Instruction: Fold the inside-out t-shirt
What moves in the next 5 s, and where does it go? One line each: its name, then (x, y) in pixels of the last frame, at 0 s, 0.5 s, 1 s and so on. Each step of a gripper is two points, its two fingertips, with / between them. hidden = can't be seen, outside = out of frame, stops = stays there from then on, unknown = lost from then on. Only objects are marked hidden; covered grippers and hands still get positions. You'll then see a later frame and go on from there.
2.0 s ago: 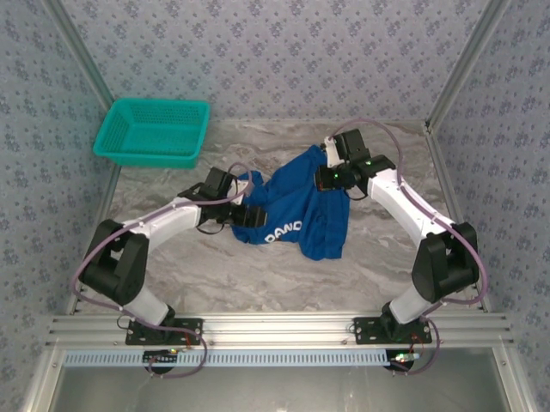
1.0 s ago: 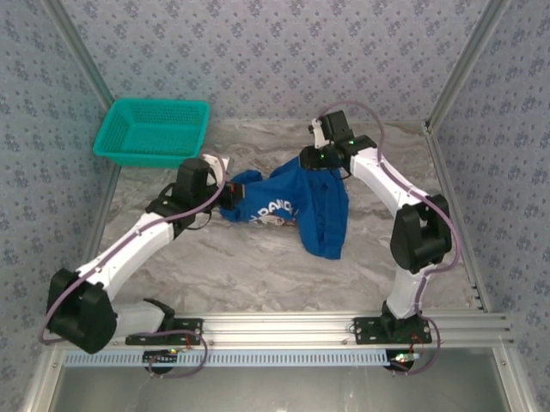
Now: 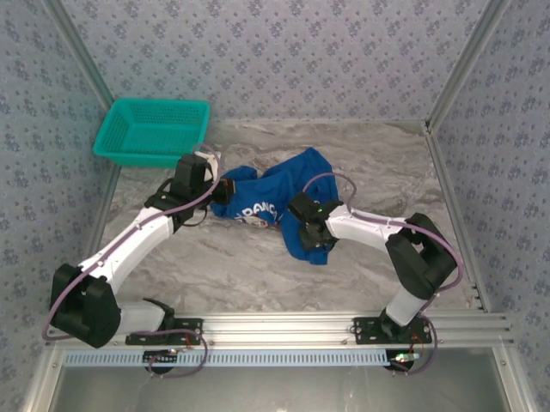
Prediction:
blue panda t-shirt: (288, 202) (288, 200) (294, 197) (288, 175) (288, 171) (291, 181) (291, 198) (290, 209) (295, 204) (294, 191) (293, 188)
left gripper: (233, 185)/(233, 190) (233, 185)/(233, 190) (220, 178)/(220, 183) (172, 142)/(176, 147) (141, 125)/(147, 131) (161, 111)/(167, 116) (208, 124)/(210, 133) (235, 172)/(236, 181) (240, 202)/(241, 209) (238, 190)/(239, 196) (237, 189)/(238, 195)
right gripper: (302, 239)/(321, 246) (320, 230)/(325, 231) (358, 188)/(359, 192) (412, 120)/(408, 125) (450, 101)/(444, 105) (450, 84)/(445, 89) (397, 108)/(394, 117) (334, 164)/(334, 173) (338, 184)/(337, 190) (350, 173)/(349, 179) (365, 173)/(364, 179)

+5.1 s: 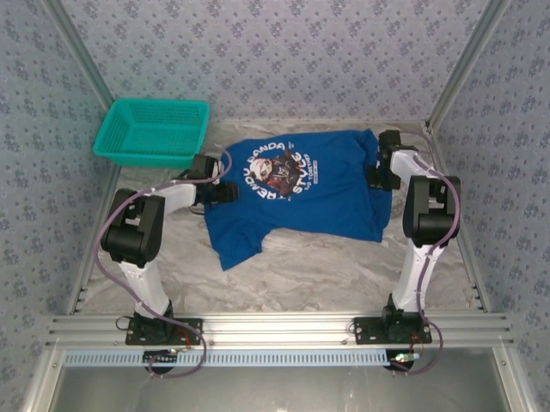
right gripper: (369, 174)/(368, 180) (363, 173)/(363, 179) (368, 172)/(367, 178) (384, 174)/(383, 180) (382, 194)/(384, 200) (380, 214)/(384, 219) (376, 226)/(381, 230) (370, 225)/(375, 230) (376, 230)/(383, 235) (376, 231)/(387, 236) (370, 234)/(388, 242)

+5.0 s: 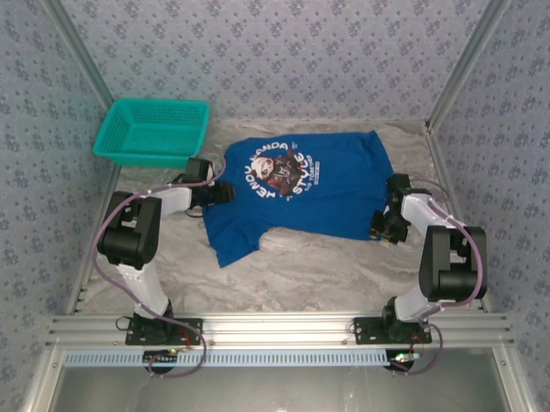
blue panda t-shirt: (295, 187) (295, 187) (297, 186) (298, 185) (298, 185) (298, 187) (295, 187) (294, 187) (295, 184) (301, 166) (268, 173)
left gripper: (234, 190)/(235, 196) (234, 190)/(235, 196) (225, 188)/(227, 194) (225, 188)/(227, 194) (225, 188)/(227, 194) (227, 191)/(229, 198) (239, 216)/(241, 225) (233, 249)/(234, 261) (214, 233)/(216, 238) (145, 138)/(151, 143) (19, 81)/(26, 85)
right gripper: (370, 234)/(388, 242) (373, 234)/(388, 241) (382, 232)/(393, 237) (389, 230)/(405, 237) (374, 234)/(393, 244) (377, 231)/(385, 236) (374, 222)/(378, 226) (370, 220)/(373, 224) (381, 201)/(383, 206) (426, 122)/(422, 127) (476, 106)/(470, 111)

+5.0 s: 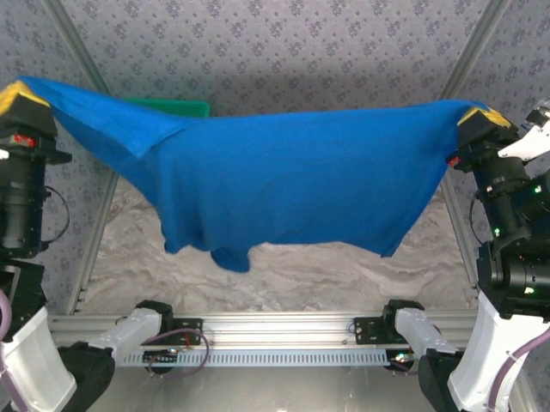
blue panda t-shirt: (268, 173) (275, 165) (279, 93) (271, 148) (262, 204) (268, 210) (272, 215) stops
left gripper: (19, 81)/(26, 85) (131, 20)/(136, 26) (80, 14)/(86, 19) (103, 24)/(109, 29) (126, 33)/(132, 39) (179, 62)/(183, 73) (227, 93)/(229, 107) (246, 131)/(247, 142) (251, 132)/(253, 143) (250, 121)/(255, 132) (253, 124)/(257, 135)
right gripper: (476, 106)/(470, 111) (425, 61)/(420, 67) (437, 47)/(431, 52) (429, 71)/(424, 76) (421, 94)/(417, 100) (379, 121)/(375, 130) (342, 148)/(339, 160) (341, 181)/(338, 191) (340, 189)/(338, 197) (336, 191)/(334, 200) (336, 191)/(334, 200)

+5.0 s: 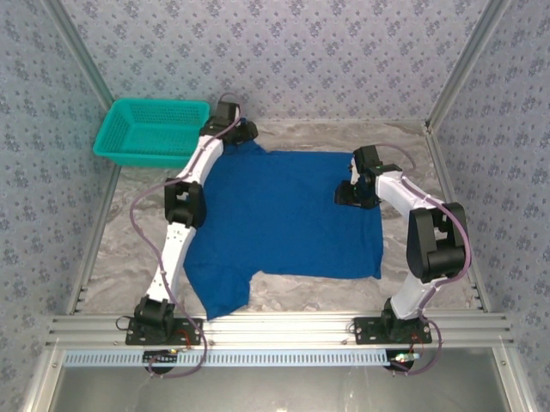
blue panda t-shirt: (272, 215) (272, 215) (272, 215) (272, 215) (272, 215) (282, 211) (284, 195) stops
left gripper: (253, 124)/(257, 135) (249, 137)/(250, 142) (247, 116)/(250, 121) (266, 113)/(270, 123) (258, 141)/(260, 148) (235, 184)/(236, 190) (242, 160)/(242, 166) (244, 165)/(245, 171) (222, 216)/(223, 224) (222, 238)/(225, 250) (228, 248)/(231, 263)
right gripper: (336, 191)/(334, 200) (336, 191)/(334, 200) (336, 191)/(334, 200) (336, 191)/(334, 200) (347, 212)/(362, 219) (363, 207)/(381, 215) (370, 191)/(388, 200) (321, 182)/(321, 190) (258, 257)/(266, 266) (253, 267)/(261, 276) (261, 261)/(266, 266)

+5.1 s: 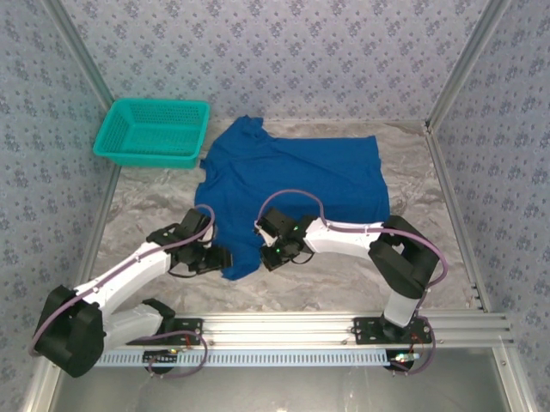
left gripper: (229, 250)/(232, 265) (232, 253)/(235, 268) (235, 257)/(237, 272) (238, 260)/(240, 275) (231, 264)/(231, 270) (222, 262)/(222, 268) (220, 262)/(220, 270) (228, 257)/(228, 272) (216, 251)/(217, 257) (213, 251)/(215, 257) (211, 251)/(212, 257)
right gripper: (263, 260)/(266, 264) (263, 260)/(266, 265) (262, 261)/(266, 265) (262, 261)/(266, 265) (263, 261)/(266, 265) (262, 261)/(266, 265) (258, 261)/(263, 267) (252, 261)/(260, 272) (254, 262)/(258, 268) (263, 262)/(267, 268) (271, 263)/(274, 268)

